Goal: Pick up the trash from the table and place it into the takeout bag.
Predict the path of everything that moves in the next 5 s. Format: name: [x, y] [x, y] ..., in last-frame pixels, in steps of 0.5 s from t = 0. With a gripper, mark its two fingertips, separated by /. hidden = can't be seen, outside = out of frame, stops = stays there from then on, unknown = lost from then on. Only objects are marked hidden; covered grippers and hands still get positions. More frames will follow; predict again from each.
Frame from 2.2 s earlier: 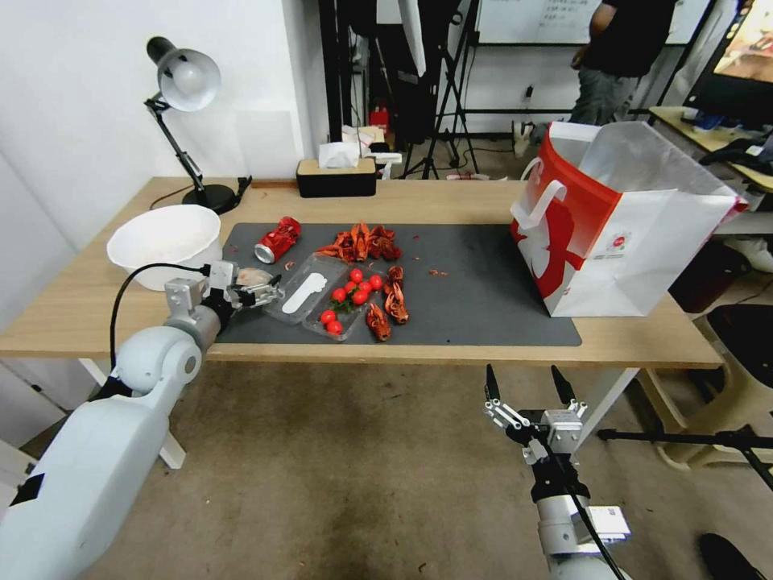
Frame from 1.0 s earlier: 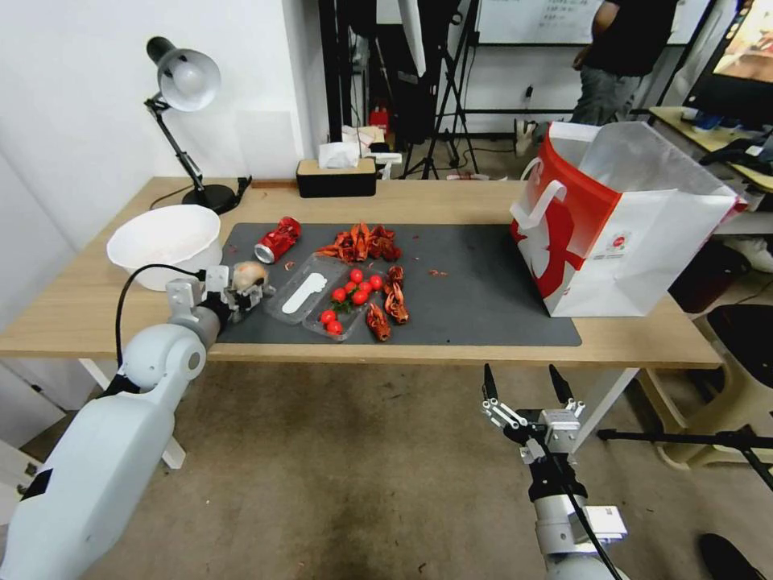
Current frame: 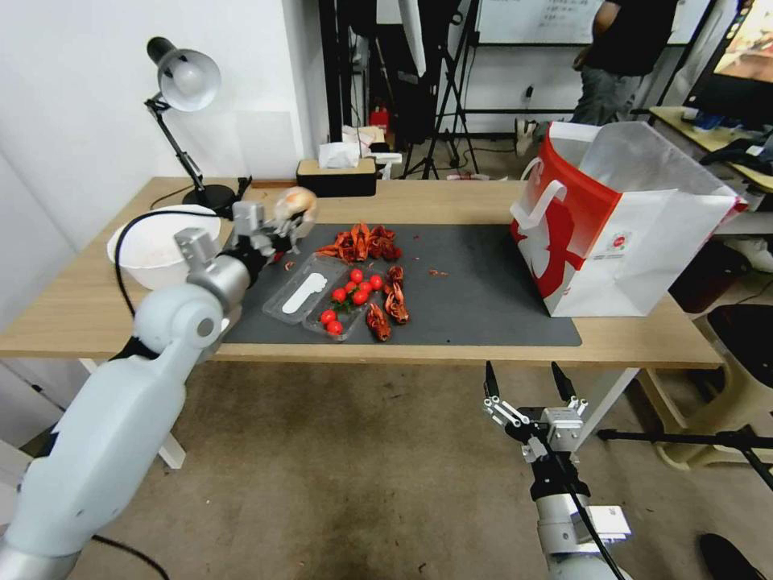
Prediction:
crumpled stained plastic wrap: [295, 211] [375, 186] [455, 160] [525, 147] [577, 147] [611, 129] [618, 138] [614, 150] [611, 151] hidden hidden
robot's left gripper: [304, 207]/[308, 207] [372, 183]/[375, 183] [461, 163]/[464, 165] [535, 143]/[537, 145] [588, 145]/[590, 147] [616, 126]/[619, 128] [622, 129]/[625, 132] [616, 152]/[618, 155] [605, 144]/[618, 166] [599, 128]/[628, 175] [537, 102]/[585, 133]
robot's right gripper: [554, 362]/[490, 361] [558, 365]/[494, 363] [563, 366]/[498, 362] [567, 368]/[501, 363] [568, 370]/[502, 365] [568, 371]/[503, 366] [566, 373]/[501, 369] stops

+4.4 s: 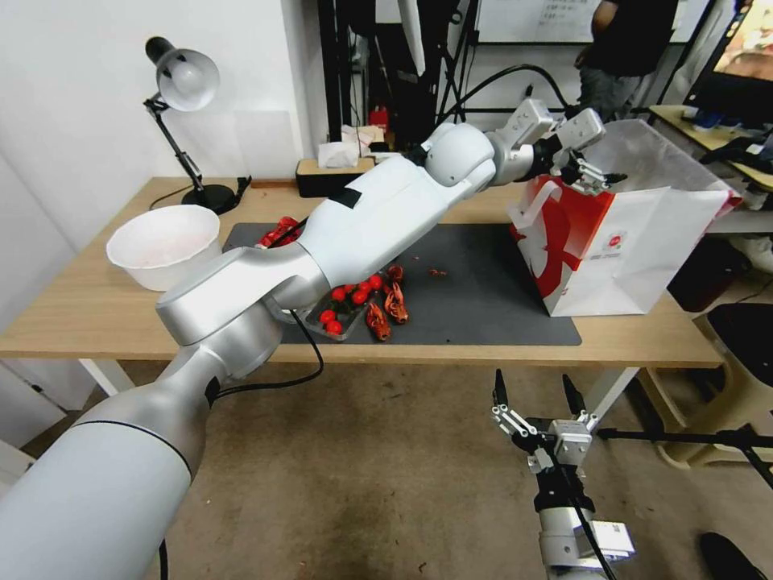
robot's left gripper: [600, 131]/[627, 174] [571, 107]/[613, 147] [425, 112]/[476, 126] [367, 143]/[418, 151] [301, 195]/[350, 199] [252, 237]/[302, 234] [230, 266]/[284, 262] [210, 300]/[266, 294] [209, 302]/[266, 295] [215, 294]/[272, 287] [245, 254]/[296, 252]
robot's right gripper: [565, 375]/[501, 369] [564, 375]/[500, 370] [560, 377]/[497, 372] [557, 379]/[494, 374] [553, 380]/[490, 376] [545, 380]/[482, 377] [542, 382]/[479, 378] stops

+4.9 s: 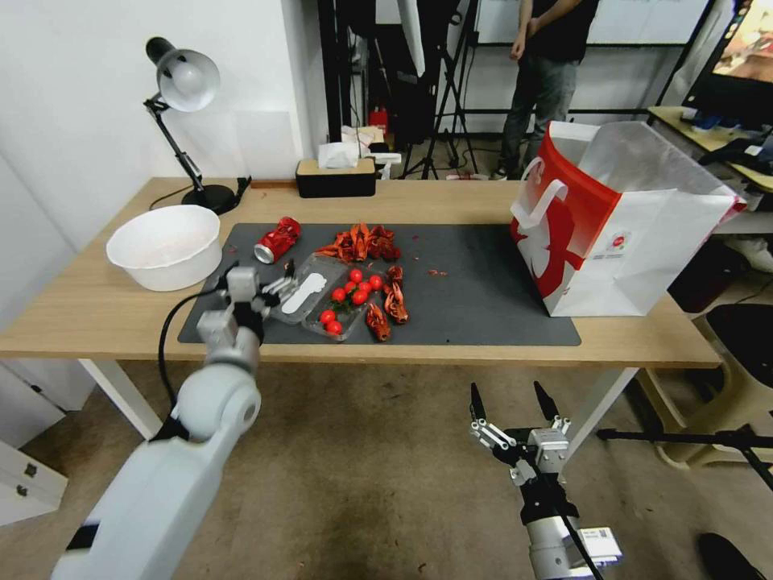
crushed red soda can: [278, 240] [278, 240] [278, 240] [278, 240] [277, 239] [279, 229] [349, 160] [488, 121] [582, 119] [616, 127] hidden
robot's left gripper: [238, 265]/[290, 262] [266, 228]/[311, 229] [259, 223]/[303, 227] [250, 233]/[293, 238] [257, 241]/[293, 244] [260, 246]/[282, 247] [316, 173]/[339, 177] [452, 119]/[478, 131] [563, 121]/[589, 141] [572, 128]/[594, 152] [590, 124]/[612, 148]

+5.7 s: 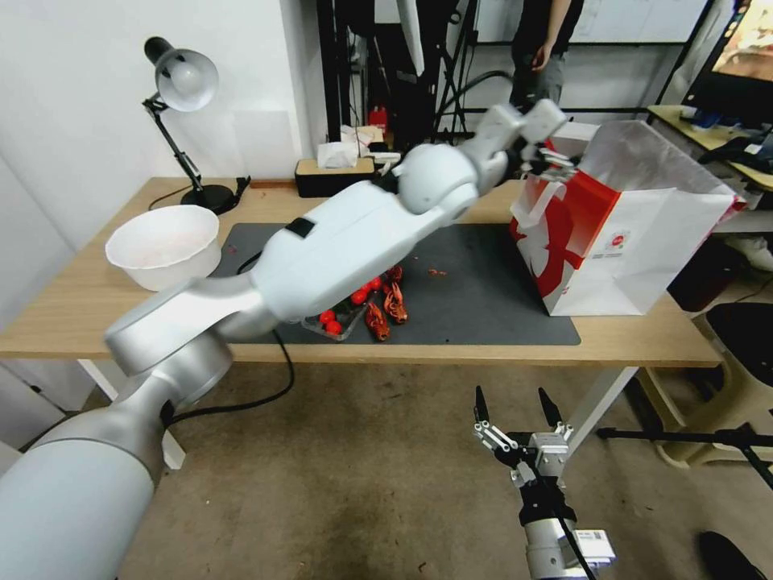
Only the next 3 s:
robot's left gripper: [544, 112]/[589, 154] [407, 145]/[455, 169] [310, 199]/[360, 211] [248, 254]/[303, 258] [204, 308]/[262, 306] [196, 330]/[256, 327] [195, 352]/[254, 347]
robot's right gripper: [541, 388]/[481, 386] [544, 385]/[482, 384] [545, 379]/[483, 379] [544, 380]/[482, 381] [544, 385]/[483, 385] [545, 381]/[484, 382] [554, 366]/[492, 366]

